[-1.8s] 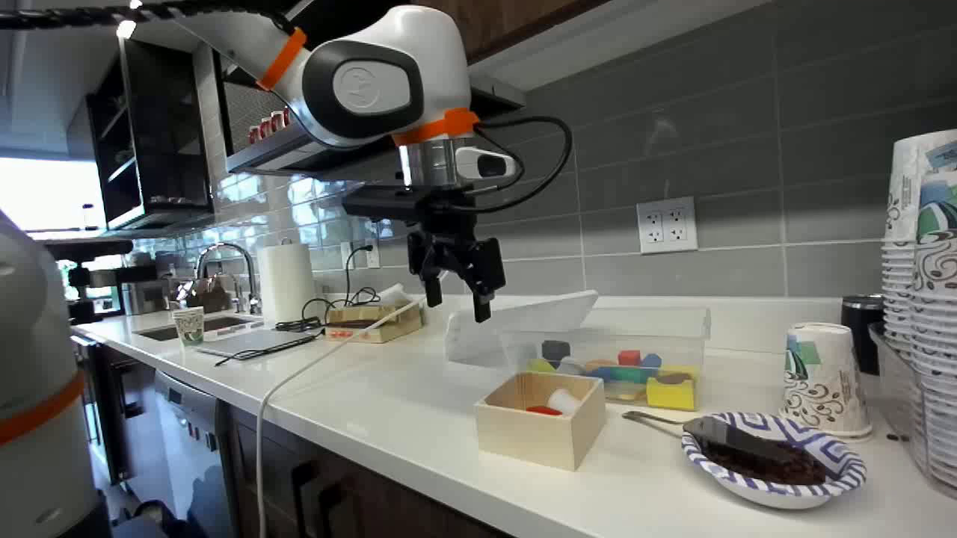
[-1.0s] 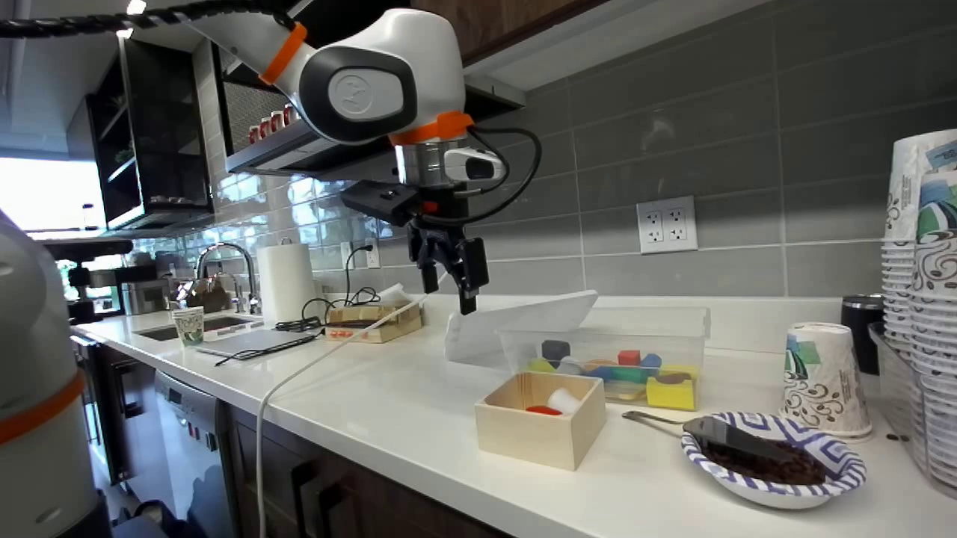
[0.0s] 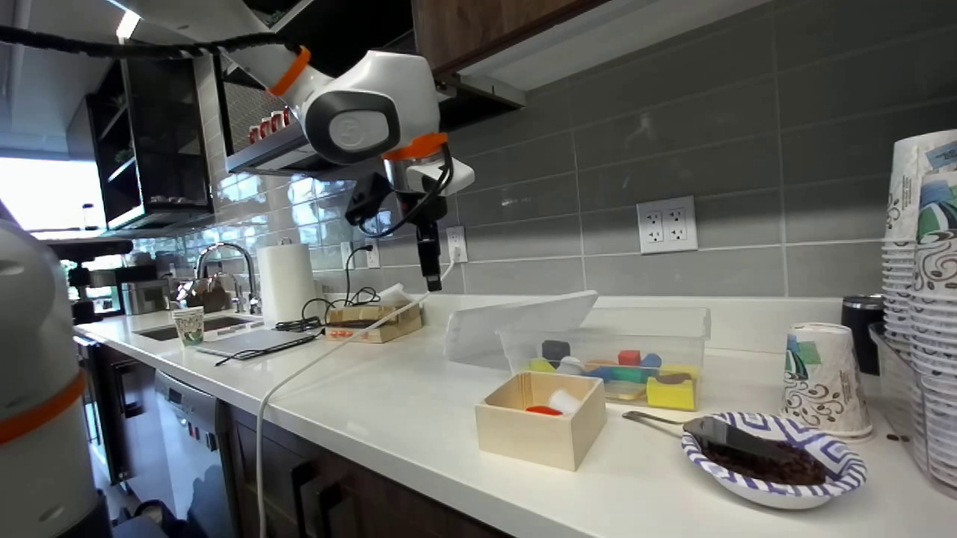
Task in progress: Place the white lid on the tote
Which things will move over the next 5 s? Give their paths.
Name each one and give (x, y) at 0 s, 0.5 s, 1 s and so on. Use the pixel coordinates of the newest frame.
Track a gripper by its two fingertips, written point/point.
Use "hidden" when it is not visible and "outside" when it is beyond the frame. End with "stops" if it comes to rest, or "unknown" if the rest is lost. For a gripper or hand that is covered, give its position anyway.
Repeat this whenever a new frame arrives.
white plastic lid: (516, 329) (516, 329) (516, 329) (516, 329) (516, 329) (516, 329) (520, 324) (527, 309) (535, 271) (548, 249) (583, 247)
gripper: (436, 290)/(434, 264) (460, 303)/(457, 277) (480, 306)/(476, 281) (492, 317)/(487, 293) (497, 328)/(492, 303) (499, 328)/(496, 315) (499, 317)/(498, 315) (503, 301)/(502, 299) (503, 270)/(503, 268) (507, 253)/(507, 250) (531, 256)/(531, 253)

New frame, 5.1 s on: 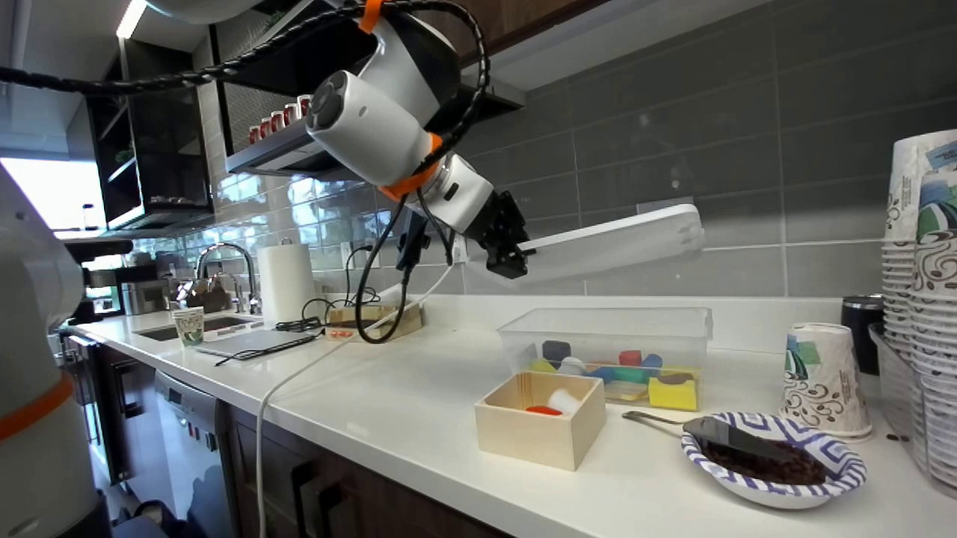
white plastic lid: (588, 247) (595, 283) (606, 295) (620, 305) (634, 311) (629, 314) (625, 316) (616, 315) (609, 314) stops
gripper: (534, 259)/(534, 255) (537, 293)/(537, 289) (545, 309)/(545, 305) (558, 314)/(558, 310) (576, 319)/(576, 316) (565, 315)/(566, 311) (563, 322)/(563, 318) (558, 314)/(558, 310) (546, 308)/(546, 305) (547, 315)/(547, 311) (543, 321)/(543, 314)

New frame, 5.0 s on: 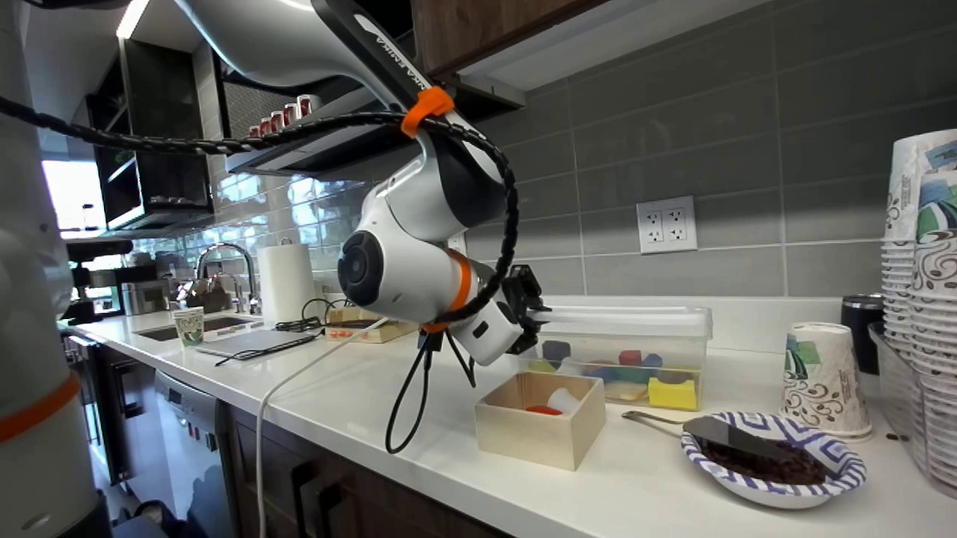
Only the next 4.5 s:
white plastic lid: (607, 318) (608, 320) (608, 321) (607, 321) (607, 321) (604, 321) (594, 321) stops
gripper: (543, 321)/(543, 314) (541, 330)/(544, 292) (545, 341)/(551, 285) (537, 351)/(546, 293) (522, 345)/(529, 291) (512, 341)/(518, 290) (506, 342)/(511, 292) (498, 338)/(502, 292) (499, 338)/(502, 291) (484, 342)/(489, 293)

